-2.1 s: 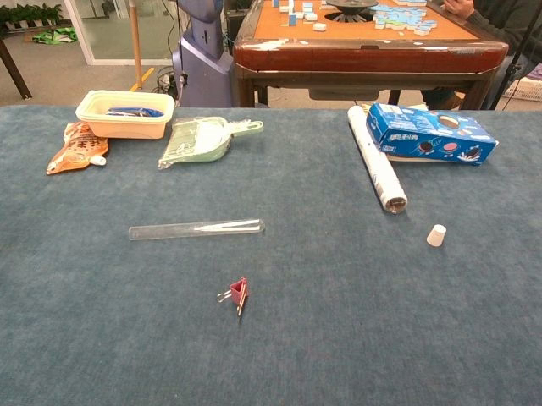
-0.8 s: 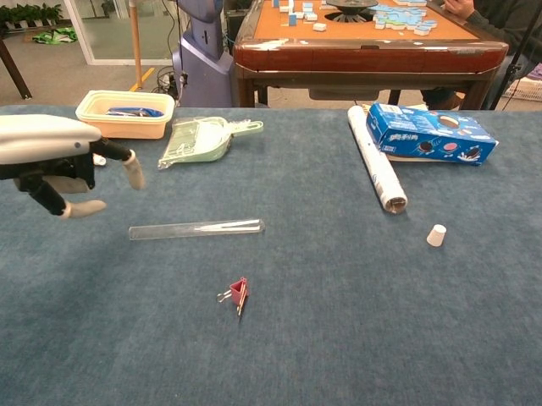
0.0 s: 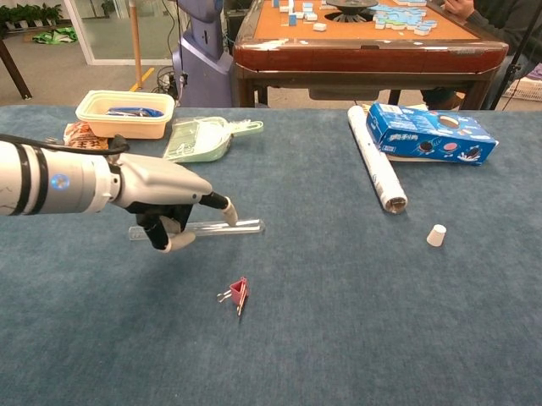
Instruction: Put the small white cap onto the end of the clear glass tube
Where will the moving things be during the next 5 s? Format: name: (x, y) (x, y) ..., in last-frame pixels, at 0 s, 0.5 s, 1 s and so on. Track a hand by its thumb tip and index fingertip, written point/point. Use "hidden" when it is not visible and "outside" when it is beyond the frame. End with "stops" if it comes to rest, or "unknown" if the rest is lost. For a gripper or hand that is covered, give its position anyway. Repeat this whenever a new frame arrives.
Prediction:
clear glass tube: (196, 229) (191, 229) (154, 217) (128, 210) (124, 209) (134, 210) (169, 212) (213, 206) (236, 194) (235, 194) (226, 198)
left hand: (193, 236)/(233, 223) (196, 241)/(231, 228) (158, 216)/(191, 200) (88, 184)/(124, 166) (52, 216)/(91, 200) (74, 240)/(111, 227) (122, 245)/(158, 233) (170, 222)/(205, 208) (191, 183)/(222, 165) (208, 185)/(234, 167) (191, 185)/(207, 179)

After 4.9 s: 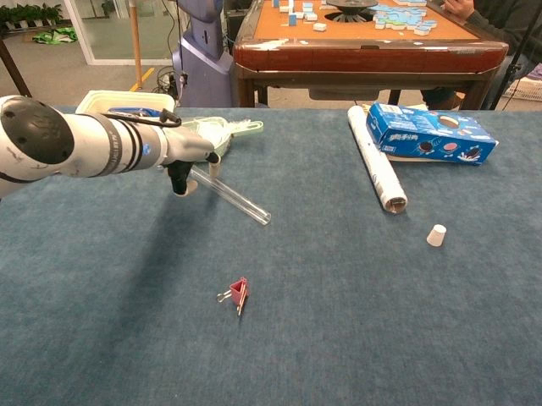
clear glass tube: (229, 195) (212, 208) (196, 223) (193, 227) stops
small white cap: (436, 235) (436, 235) (436, 235) (436, 235) (436, 235) (436, 235) (436, 235) (433, 235) (418, 235) stops
left hand: (196, 184)/(213, 176) (171, 193)/(183, 193) (145, 204)/(157, 207) (146, 200)/(165, 181) (119, 197)/(142, 168) (83, 193)/(109, 160) (65, 198)/(92, 163) (61, 207)/(90, 171) (54, 209)/(86, 173) (51, 214)/(83, 177) (48, 221)/(81, 182)
right hand: outside outside outside outside outside outside (521, 214)/(475, 215) (495, 226)/(457, 226) (456, 216)/(419, 217) (484, 222)/(445, 222) (469, 239)/(434, 239)

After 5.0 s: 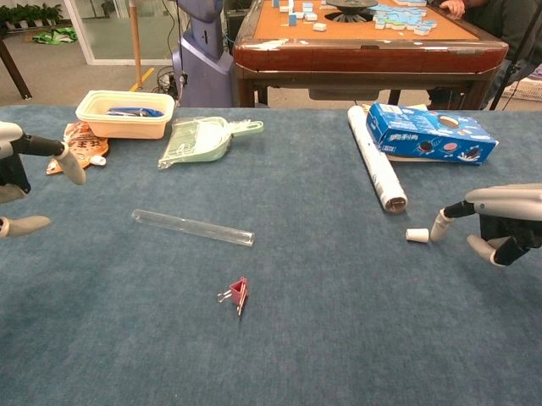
small white cap: (418, 235) (400, 229) (404, 230) (404, 230) (404, 230) (404, 230) (404, 230) (417, 190) (445, 155) (465, 155) (467, 163)
left hand: (48, 221)/(81, 182) (44, 219)/(79, 179) (45, 202)/(77, 163) (69, 204)/(101, 168) (62, 217)/(95, 179) (57, 219)/(90, 180) (56, 218)/(89, 179) (101, 202)/(132, 167) (155, 208)/(180, 179) (178, 230)/(196, 208) (182, 233)/(193, 218)
right hand: (469, 239)/(434, 239) (448, 220)/(412, 222) (459, 177)/(424, 179) (440, 214)/(424, 195) (420, 231)/(405, 212) (409, 235)/(397, 218) (407, 232)/(396, 219) (420, 191)/(410, 180) (451, 155)/(439, 145) (471, 155)/(459, 145) (473, 163)/(461, 154)

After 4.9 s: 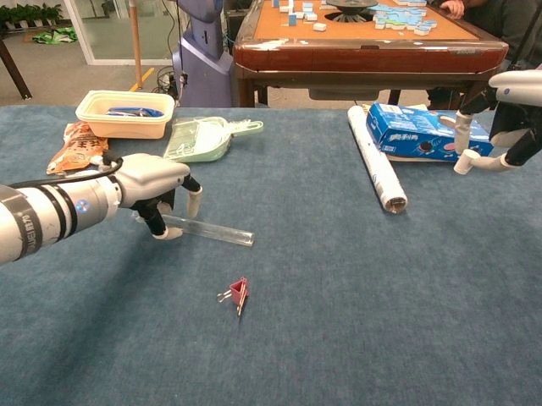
clear glass tube: (193, 228) (191, 231) (190, 207) (196, 172) (212, 146) (222, 136) (226, 135) (231, 134) (229, 130) (225, 134) (211, 160)
small white cap: (467, 162) (470, 169) (450, 140) (407, 101) (344, 70) (309, 63) (297, 69) (290, 73) (286, 76) (296, 94) (282, 143)
left hand: (180, 232)/(192, 216) (186, 239)/(195, 225) (186, 217)/(191, 203) (192, 184)/(195, 170) (208, 161)/(209, 148) (219, 153)/(219, 141) (224, 152)/(224, 140) (228, 151)/(228, 138) (228, 147)/(227, 135) (225, 147)/(224, 136) (206, 172)/(208, 159)
right hand: (473, 162)/(461, 152) (476, 169)/(464, 160) (457, 139)/(444, 129) (416, 100)/(403, 88) (354, 69)/(341, 57) (318, 61)/(305, 50) (306, 67)/(294, 56) (299, 71)/(287, 60) (292, 78)/(281, 66) (294, 103)/(293, 77) (329, 96)/(313, 54)

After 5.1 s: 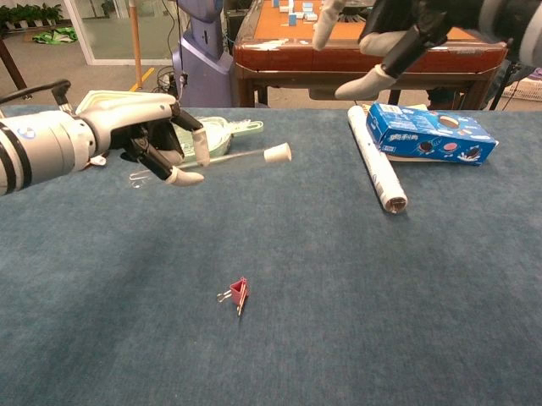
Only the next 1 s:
clear glass tube: (207, 167) (213, 217) (212, 235)
small white cap: (278, 154) (279, 219) (275, 240)
left hand: (202, 178)/(204, 164) (208, 225)/(211, 211) (208, 244)/(211, 229)
right hand: (337, 93)/(318, 47) (407, 107)/(386, 61) (418, 108)/(398, 63)

